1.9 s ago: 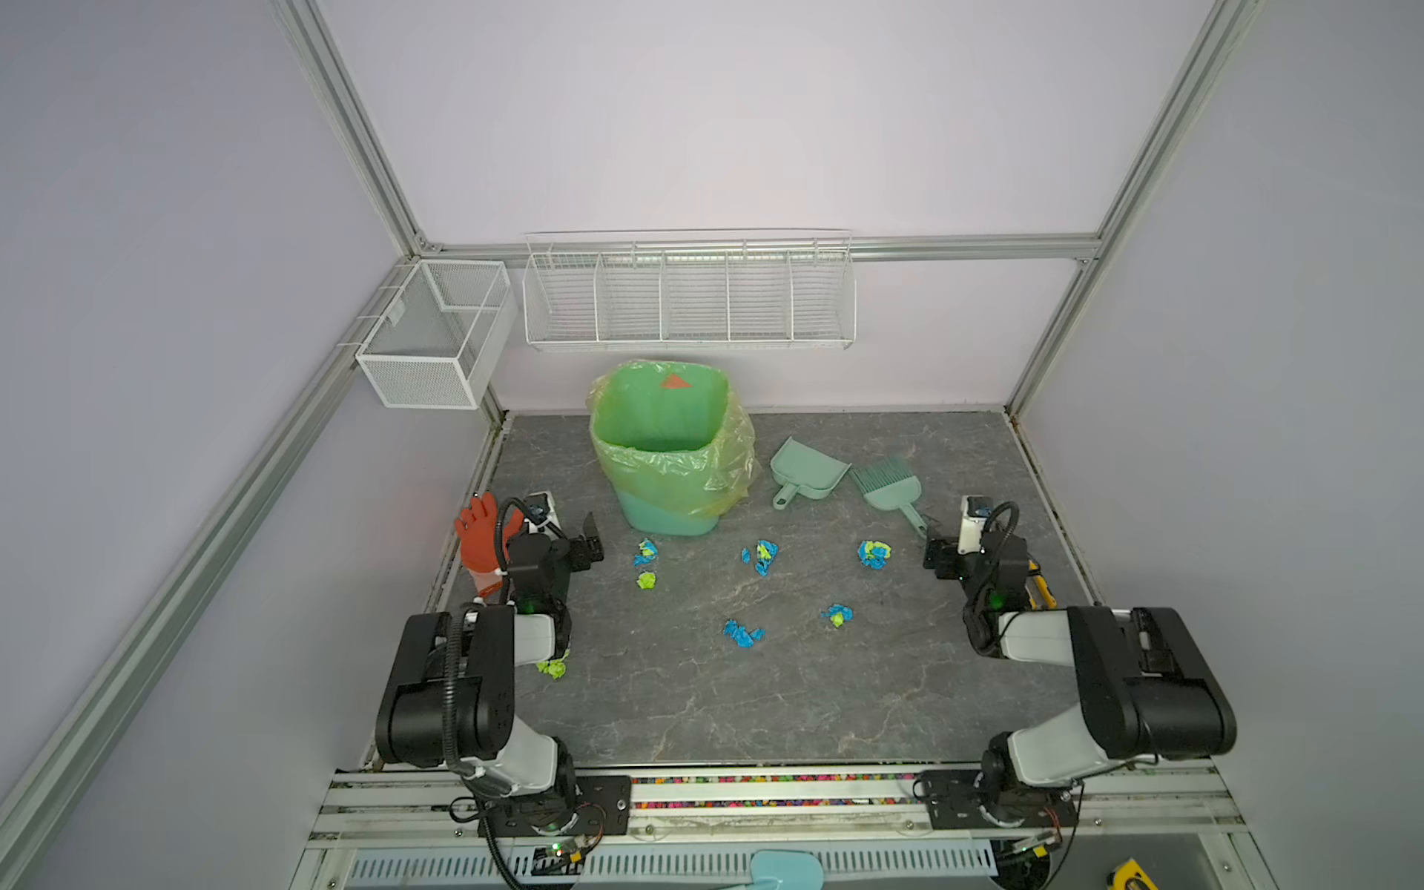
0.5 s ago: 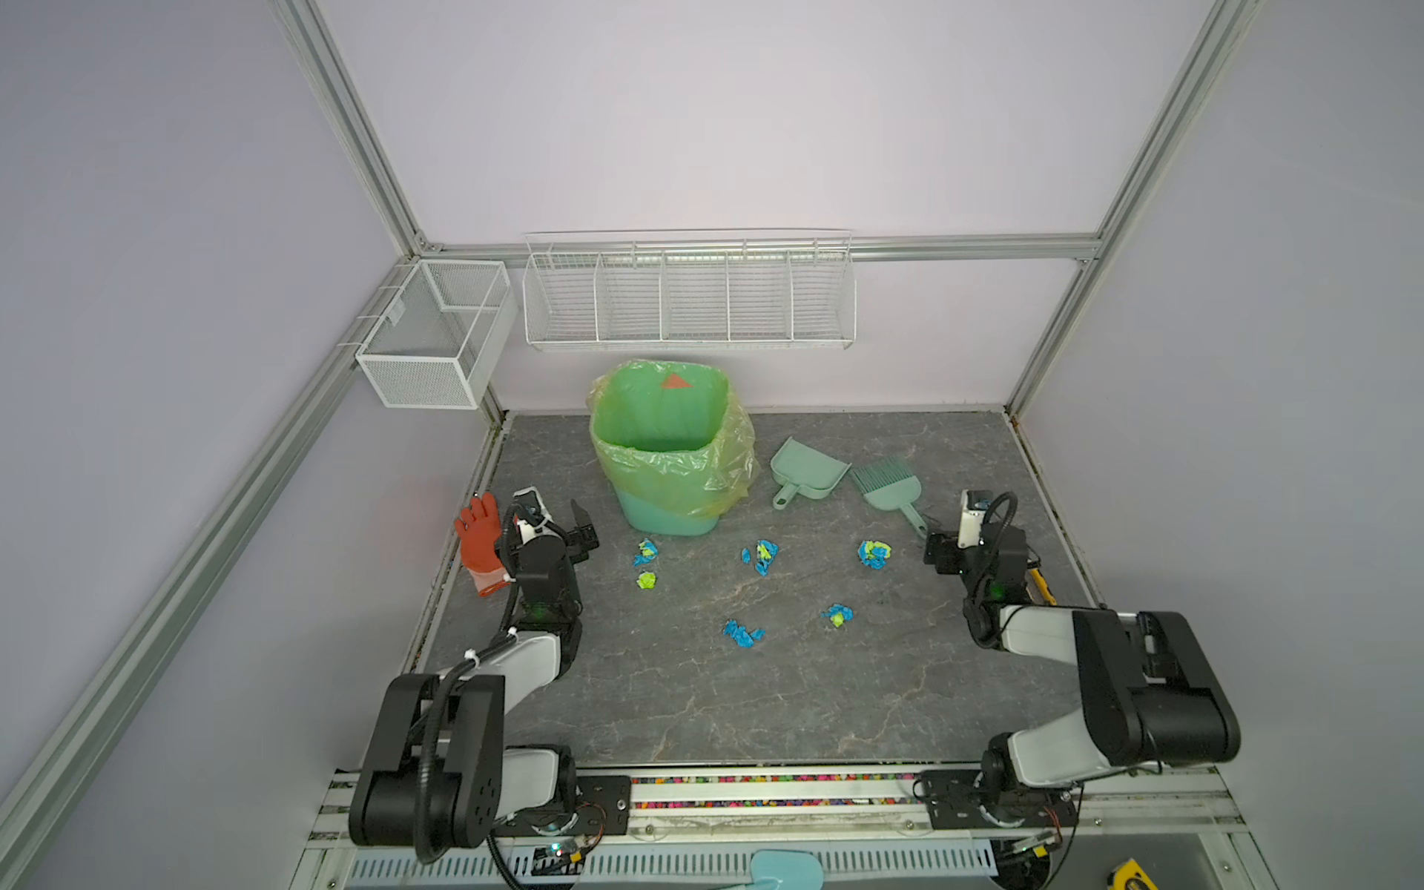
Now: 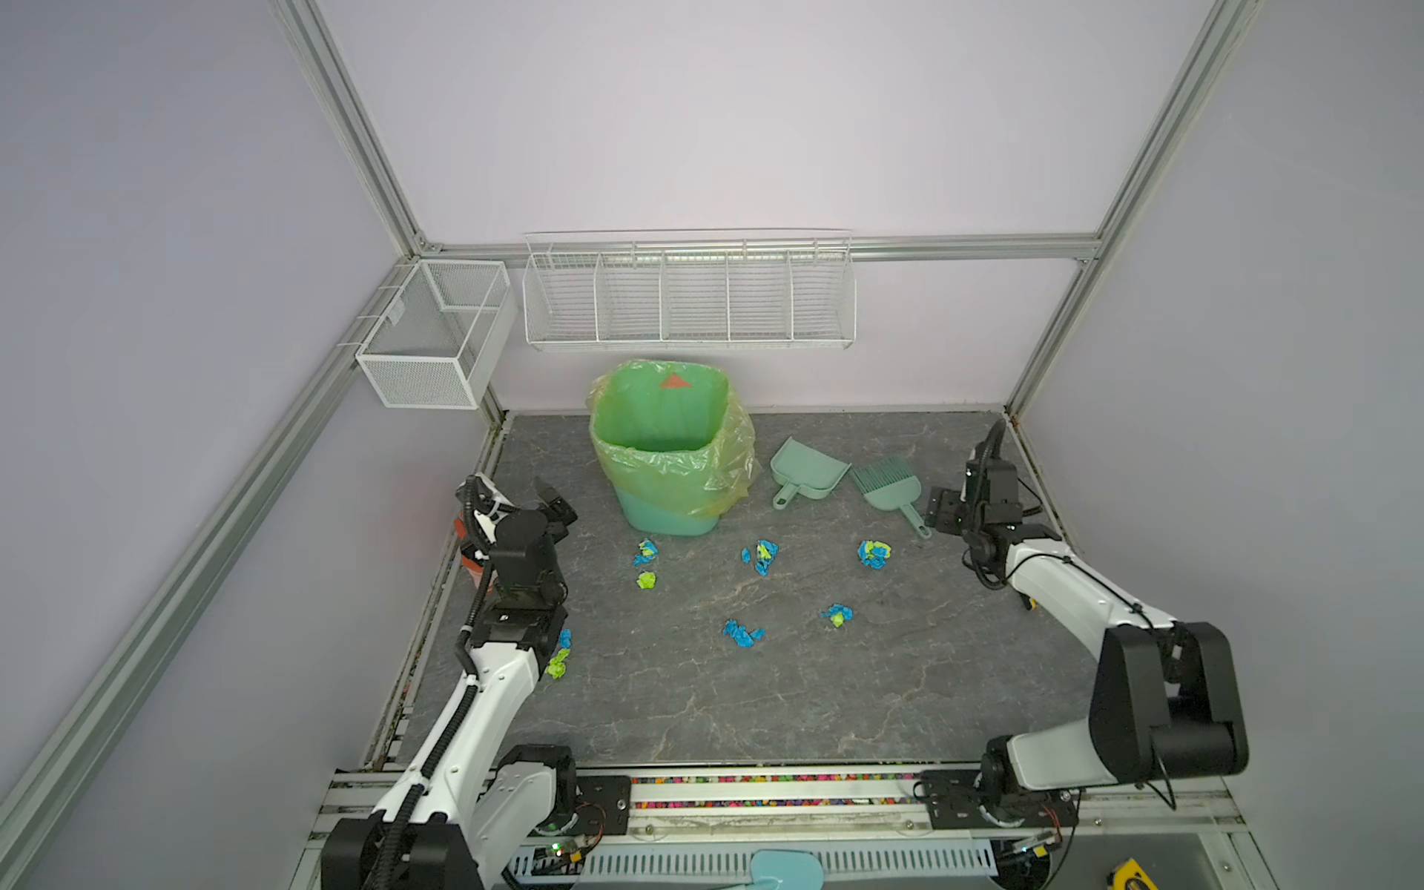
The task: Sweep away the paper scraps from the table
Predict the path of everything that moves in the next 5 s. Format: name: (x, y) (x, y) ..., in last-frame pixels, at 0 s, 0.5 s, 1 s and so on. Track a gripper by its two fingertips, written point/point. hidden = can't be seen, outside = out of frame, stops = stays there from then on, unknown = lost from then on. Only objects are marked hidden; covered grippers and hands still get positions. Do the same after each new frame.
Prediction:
left gripper: (541, 481)/(574, 516) (632, 505)/(647, 543) (694, 540)/(698, 581) (741, 549)/(739, 580) (768, 528)/(764, 561) (775, 524)/(769, 561) (777, 521)/(770, 561) (782, 517)/(776, 553) (800, 503)/(793, 540) (821, 489)/(813, 524) (843, 476)/(834, 509)
right gripper: (932, 492)/(926, 525) (921, 494)/(914, 527) (903, 501)/(903, 534) (893, 500)/(896, 533) (890, 498)/(894, 529) (898, 498)/(900, 528) (903, 506)/(907, 523) (905, 511)/(910, 525) (907, 520)/(911, 535) (905, 535)/(908, 549) (904, 550)/(906, 563)

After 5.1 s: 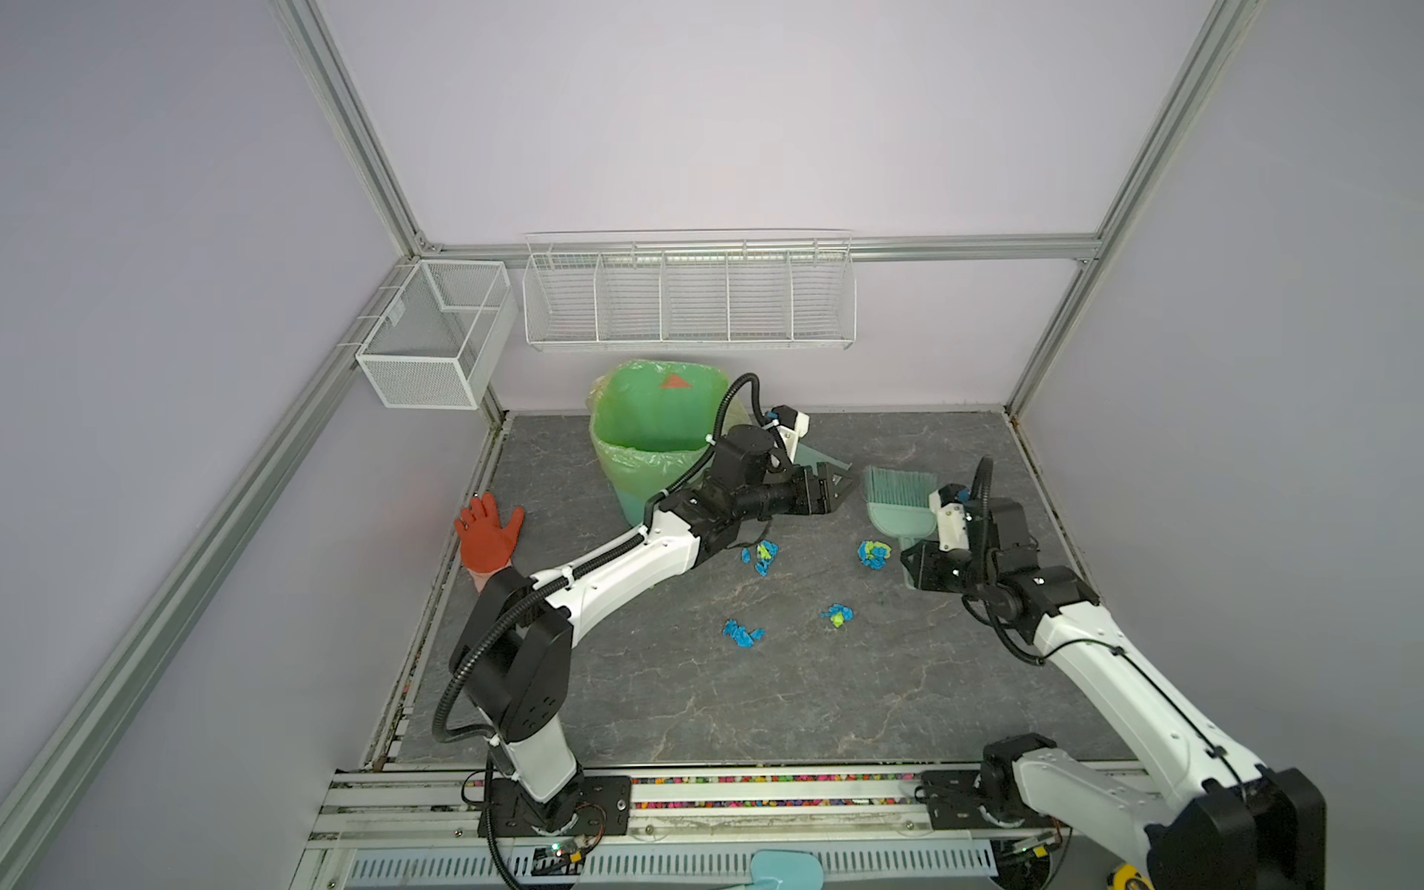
green hand brush: (901, 507) (896, 502) (890, 496) (881, 489) (877, 485) (852, 465) (847, 451) (853, 428) (854, 412) (847, 412) (841, 414)
left gripper: (846, 474)/(837, 507) (857, 486)/(848, 511) (868, 498)/(859, 514) (866, 498)/(859, 512) (863, 494)/(857, 507) (841, 474)/(837, 487) (837, 461)/(831, 474) (841, 441)/(837, 454) (843, 429)/(839, 441) (836, 430)/(831, 441) (832, 434)/(828, 445)
right gripper: (903, 552)/(906, 565) (896, 548)/(899, 562) (888, 545)/(892, 558) (877, 541)/(881, 554) (870, 534)/(874, 547) (861, 532)/(866, 545) (872, 530)/(876, 542) (871, 501)/(872, 512) (874, 472)/(870, 481) (871, 462)/(867, 471) (866, 461)/(861, 469)

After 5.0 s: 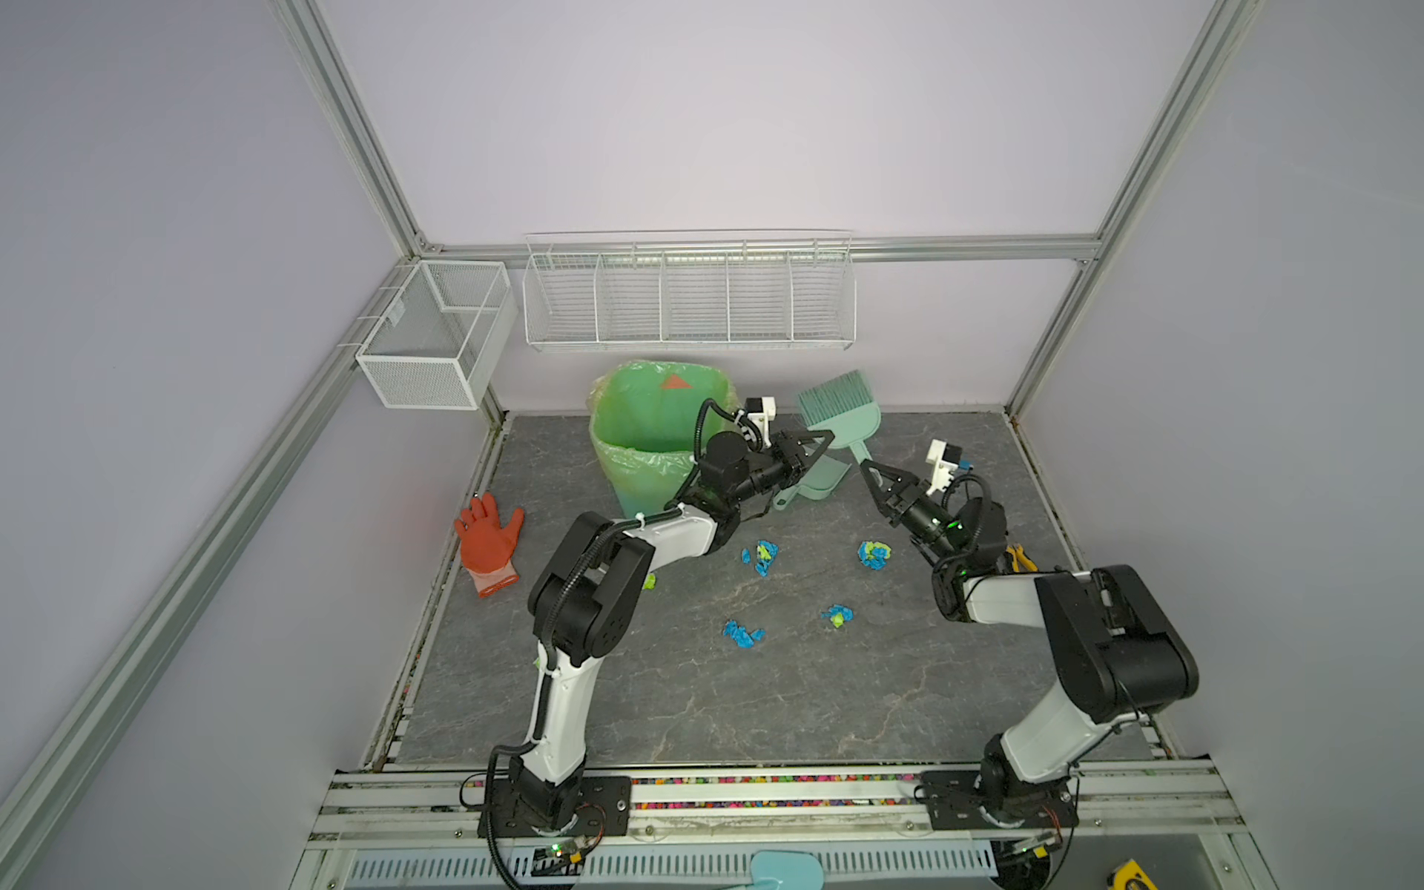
green hand brush: (841, 414) (843, 414) (888, 441) (927, 492) (942, 519) (943, 531) stops
left gripper: (832, 434)/(828, 445) (832, 438)/(828, 449) (848, 467)/(834, 489) (847, 468)/(831, 497) (840, 467)/(826, 500) (825, 474)/(811, 505) (813, 479)/(801, 509) (807, 485)/(794, 512) stops
right gripper: (866, 461)/(861, 469) (868, 458)/(863, 467) (912, 476)/(908, 485) (948, 524)/(944, 535) (959, 550)/(957, 561) (961, 562)/(958, 574) stops

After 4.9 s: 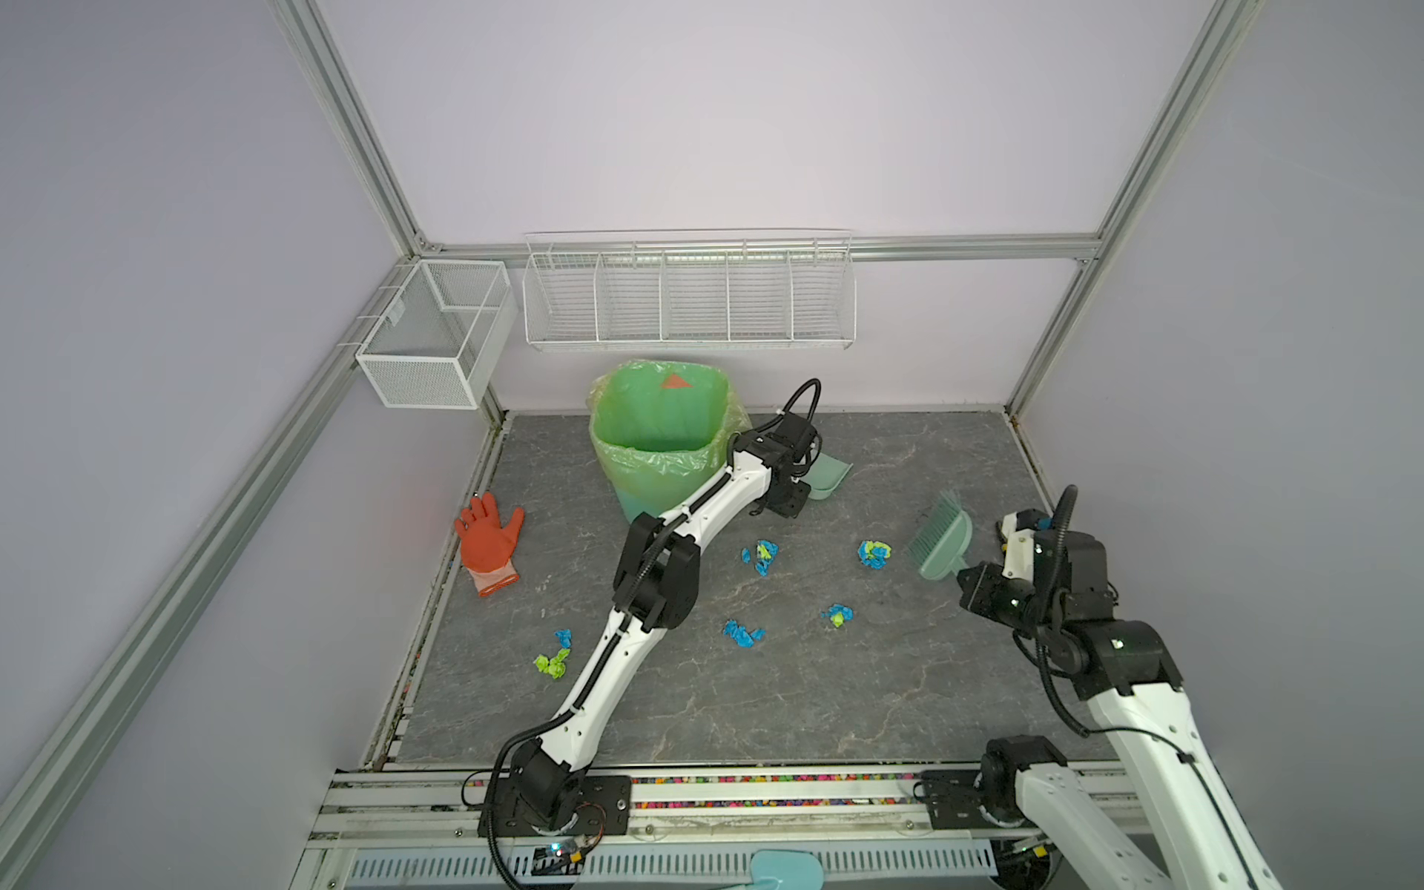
green hand brush: (943, 538) (946, 541) (950, 545) (952, 558) (954, 560) (956, 559) (953, 550) (934, 547) (920, 537) (908, 534) (888, 536)
green dustpan: (812, 474) (814, 474) (828, 463) (821, 483) (821, 505) (814, 518) (807, 533) (810, 536) (816, 555) (823, 572) (832, 572)
left gripper: (801, 489)/(792, 510) (797, 492)/(797, 505) (805, 481)/(810, 492) (799, 498)/(805, 510) (795, 519)/(802, 530) (787, 532)/(792, 543) (780, 543)/(785, 554) (785, 543)/(790, 554) (794, 558)/(798, 569) (801, 572)/(805, 583) (808, 574)/(813, 585)
right gripper: (961, 570)/(959, 581) (961, 570)/(959, 581) (966, 572)/(963, 583) (972, 570)/(968, 583) (972, 570)/(968, 583) (971, 562)/(966, 576) (963, 545)/(960, 558) (937, 536)/(934, 550) (918, 524)/(918, 537) (903, 518)/(906, 532) (888, 522)/(891, 535)

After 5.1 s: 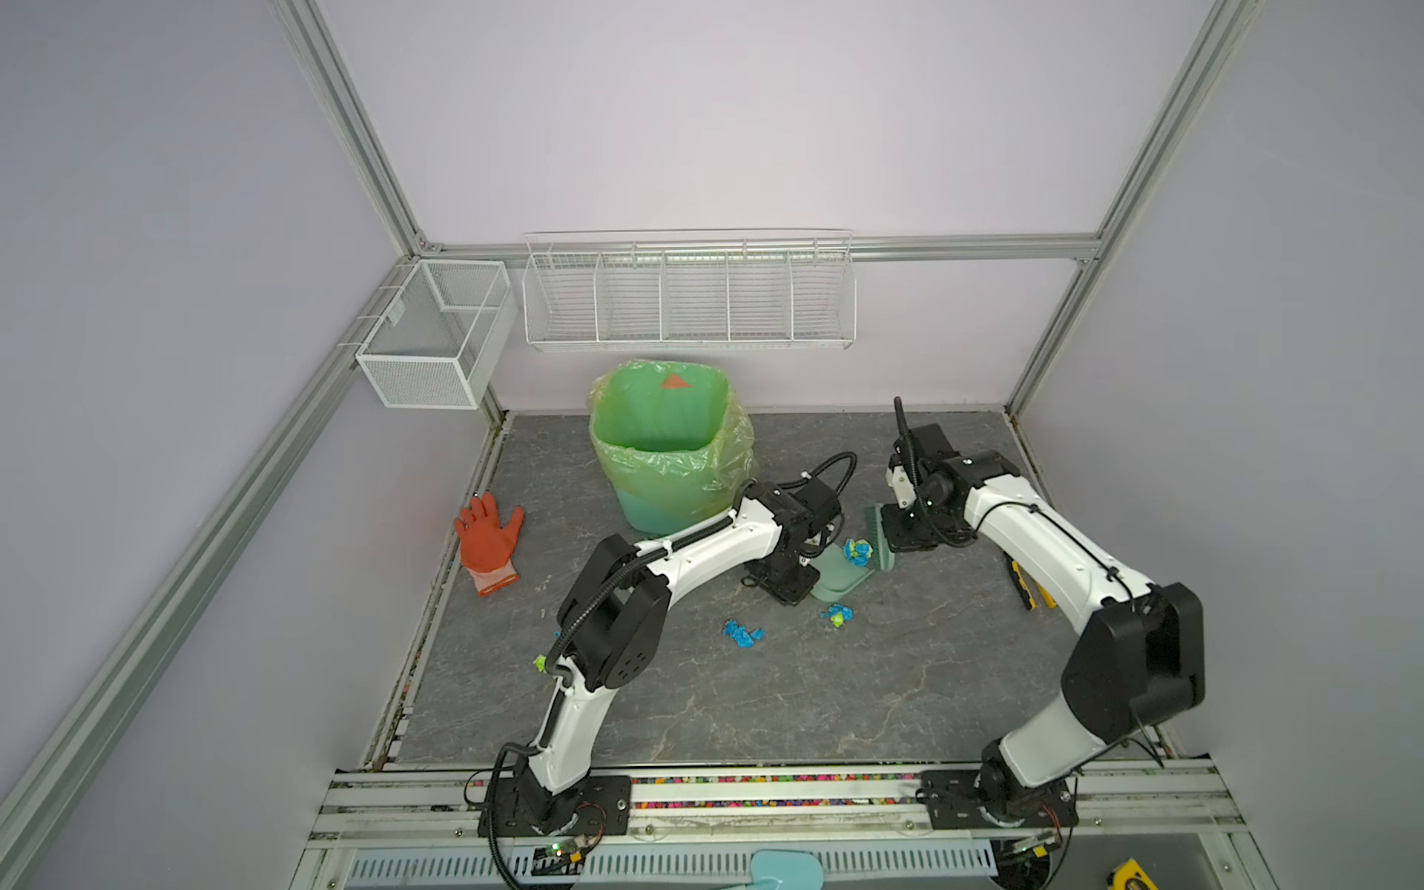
green hand brush: (883, 536) (854, 548) (880, 536) (906, 530) (938, 532) (955, 541) (954, 549) (951, 554) stops
green dustpan: (834, 572) (838, 568) (839, 563) (839, 557) (844, 535) (856, 510) (867, 480) (859, 458) (835, 429) (810, 401) (782, 380)
blue and green paper scrap clump: (859, 552) hidden hidden (819, 550) (829, 530) (842, 505) (853, 476) (843, 457) (815, 434) (788, 411) (759, 395)
left gripper: (810, 574)/(814, 585) (814, 570)/(818, 581) (814, 568)/(819, 579) (812, 566)/(817, 577) (817, 551)/(822, 562) (824, 534)/(831, 543) (832, 507)/(839, 516) (827, 489)/(834, 498) (808, 469)/(814, 478) (788, 449)/(793, 459) (767, 434)/(771, 445)
right gripper: (883, 523)/(888, 536) (870, 539)/(874, 552) (902, 541)/(904, 554) (928, 543)/(927, 556) (955, 546)/(951, 559) (968, 557)/(964, 570) (970, 562)/(965, 575) stops

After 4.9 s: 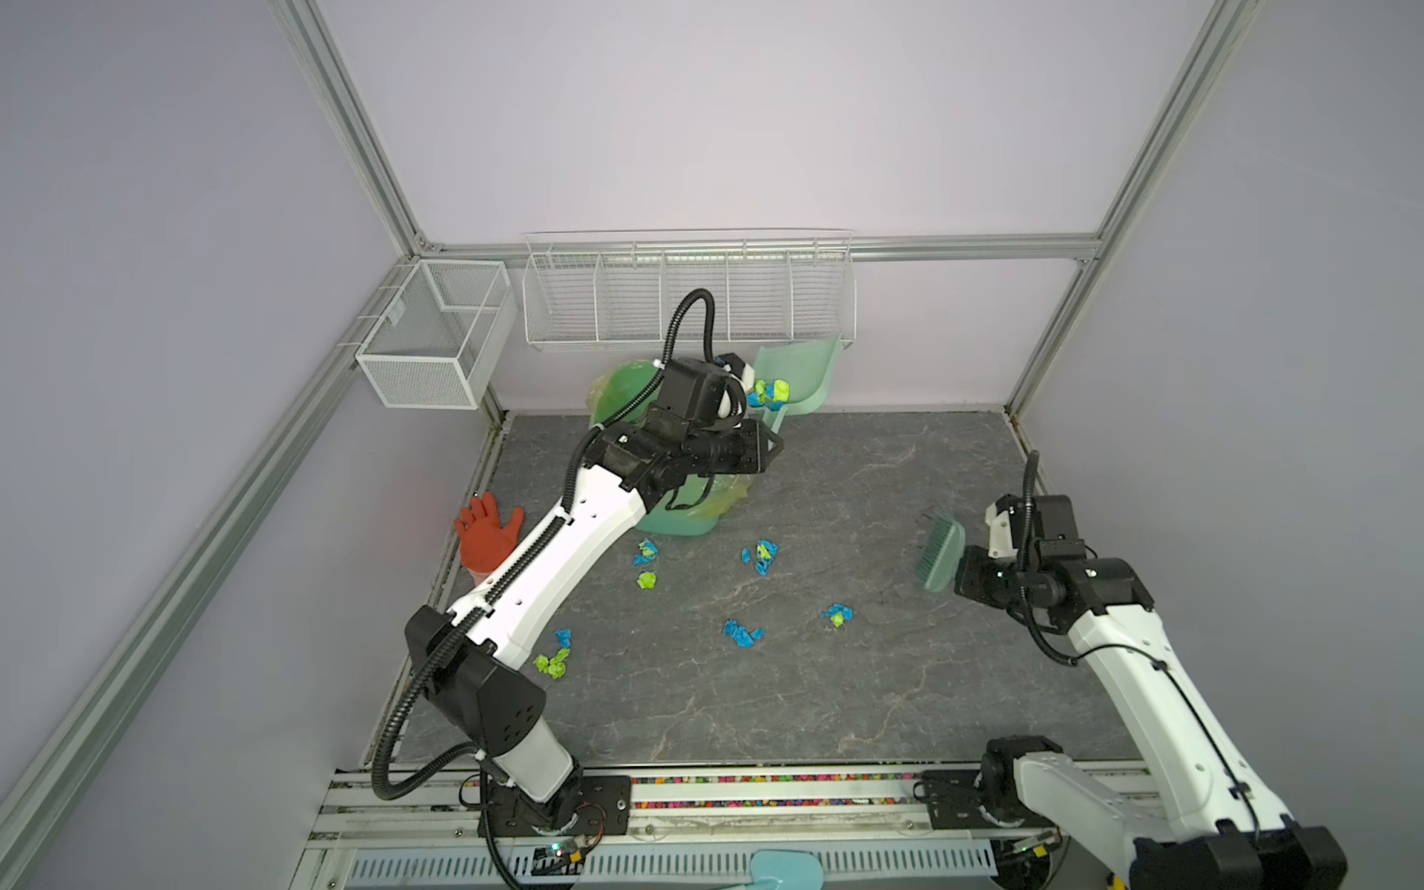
green hand brush: (943, 554) (939, 554) (932, 553) (924, 551) (919, 547) (913, 546) (906, 544) (870, 544) (834, 558) (828, 581) (860, 586)
green dustpan: (792, 380) (753, 380) (719, 382) (698, 382) (683, 372) (680, 366) (680, 361) (700, 404) (719, 462) (738, 515) (764, 529)
blue and green paper scrap clump: (768, 394) (734, 398) (704, 402) (684, 405) (670, 398) hidden hidden hidden hidden hidden hidden
left gripper: (774, 434)/(779, 445) (746, 434)/(751, 445) (721, 433)/(725, 443) (701, 426)/(706, 436) (689, 413)/(691, 425) (686, 411)/(689, 424) (682, 412)/(685, 426) (689, 462)/(691, 476) (699, 522)/(701, 536) (711, 570)/(713, 583) (733, 578)/(736, 591)
right gripper: (961, 567)/(957, 581) (957, 566)/(953, 579) (951, 563)/(947, 577) (944, 560)/(939, 573) (937, 558)/(933, 571) (931, 556)/(926, 569) (923, 553)/(919, 567) (891, 554)/(888, 568) (855, 566)/(854, 579) (846, 579)/(845, 592) (880, 587)/(879, 601)

